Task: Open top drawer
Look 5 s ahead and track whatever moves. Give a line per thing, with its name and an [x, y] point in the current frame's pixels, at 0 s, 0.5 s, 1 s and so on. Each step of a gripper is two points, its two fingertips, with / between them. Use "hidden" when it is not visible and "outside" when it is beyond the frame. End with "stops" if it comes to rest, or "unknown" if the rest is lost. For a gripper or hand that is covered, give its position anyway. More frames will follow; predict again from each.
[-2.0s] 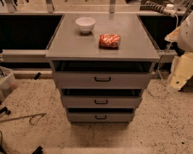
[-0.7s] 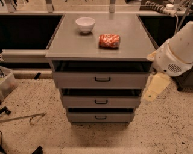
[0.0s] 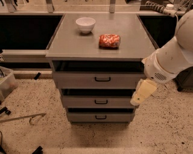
robot gripper with yellow fingers: [133, 104]/[142, 61] [131, 103]/[141, 62] [128, 101]/[138, 64] [122, 102]/[130, 67] [119, 103]/[125, 69] [114, 102]/[121, 70] [113, 102]/[120, 71] [114, 101]/[121, 71] [114, 100]/[122, 70] [113, 99]/[121, 69] [111, 97]/[118, 68]

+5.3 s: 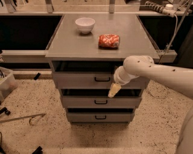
grey drawer with black handle: [102, 75] [102, 75] [102, 75] [102, 75] [102, 75] [102, 75] [102, 75] [102, 76] [102, 77] [102, 77] [103, 83]
robot gripper with yellow fingers: [110, 96]/[115, 67] [112, 98]/[117, 69] [117, 98]/[122, 70] [114, 96]/[120, 68] [111, 93]/[117, 66] [108, 91]/[114, 66] [106, 94]/[112, 69] [106, 95]/[111, 70] [107, 97]/[112, 72] [108, 99]/[112, 73] [111, 109]/[116, 81]

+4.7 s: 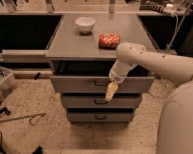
grey drawer with black handle: [102, 77] [103, 83] [103, 83] [103, 86] [103, 89] [103, 89] [103, 89] [103, 90] [104, 92] [104, 94] [104, 96]
robot gripper with yellow fingers: [108, 100]/[112, 74] [112, 110]/[117, 82] [112, 113]/[118, 84] [113, 118]/[119, 88] [113, 122]/[119, 91] [109, 116]/[115, 86] [108, 115]/[113, 86] [112, 126]/[118, 93] [117, 136]/[123, 101] [120, 142]/[127, 105] [120, 148]/[127, 110]

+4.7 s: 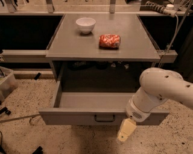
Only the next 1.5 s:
grey drawer with black handle: [104, 94] [104, 97] [104, 102] [104, 106]
robot gripper with yellow fingers: [120, 143]/[127, 106] [120, 150]/[128, 112] [123, 153]/[131, 120] [126, 153]/[133, 127]

